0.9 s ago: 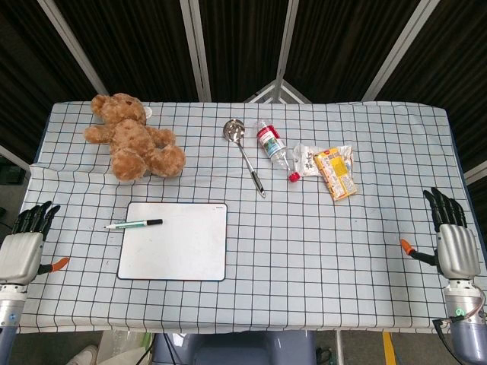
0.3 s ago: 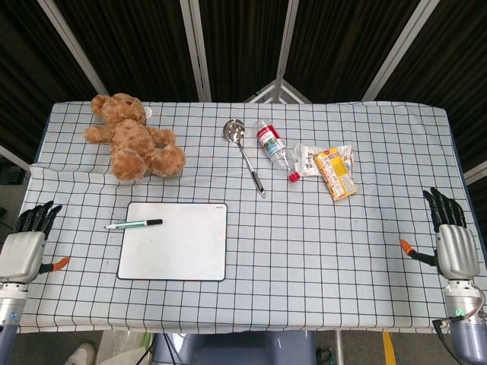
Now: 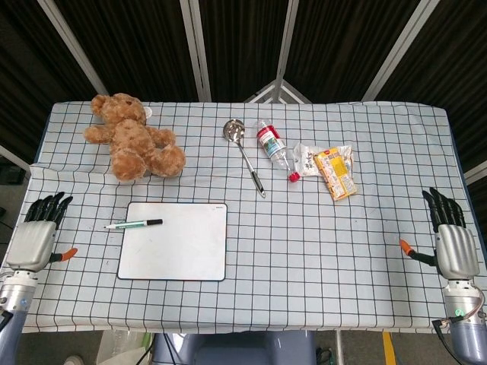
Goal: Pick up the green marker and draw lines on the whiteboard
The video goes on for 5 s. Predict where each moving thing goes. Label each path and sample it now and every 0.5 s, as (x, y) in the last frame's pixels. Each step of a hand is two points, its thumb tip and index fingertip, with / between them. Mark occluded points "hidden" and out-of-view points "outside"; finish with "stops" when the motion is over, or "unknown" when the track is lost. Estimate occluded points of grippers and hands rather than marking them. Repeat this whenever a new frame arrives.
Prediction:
green marker with black cap: (134, 224) (134, 224) (134, 224) (134, 224) (138, 225) (153, 223) (178, 228) (192, 231) (195, 233) (191, 230) (171, 219)
left robot hand: (77, 249)/(72, 197) (115, 236)/(113, 218) (137, 229)/(137, 214) (139, 229)/(140, 218) (144, 228)/(145, 221) (161, 226)/(161, 220) (183, 231)/(183, 224) (196, 234)/(196, 227) (199, 236)/(199, 229) (195, 234)/(195, 227) (175, 221)/(174, 214)

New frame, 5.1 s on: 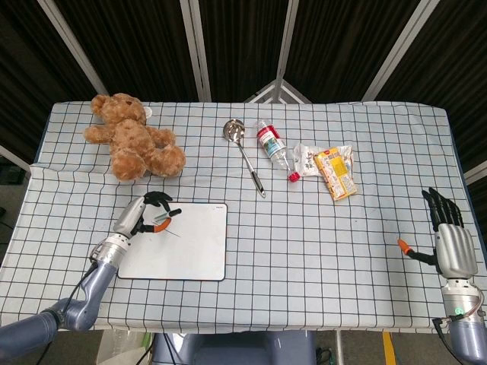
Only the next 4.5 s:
green marker with black cap: (167, 216) (167, 215) (178, 221) (183, 225) (184, 226) (178, 228) (166, 231) (151, 219) (128, 218) (108, 228)
left robot hand: (170, 218)/(169, 211) (171, 217)/(170, 210) (183, 223)/(181, 217) (188, 227)/(186, 220) (188, 228)/(187, 221) (182, 230)/(181, 223) (170, 233)/(168, 226) (156, 222)/(154, 215) (134, 221)/(133, 215) (116, 231)/(115, 224)

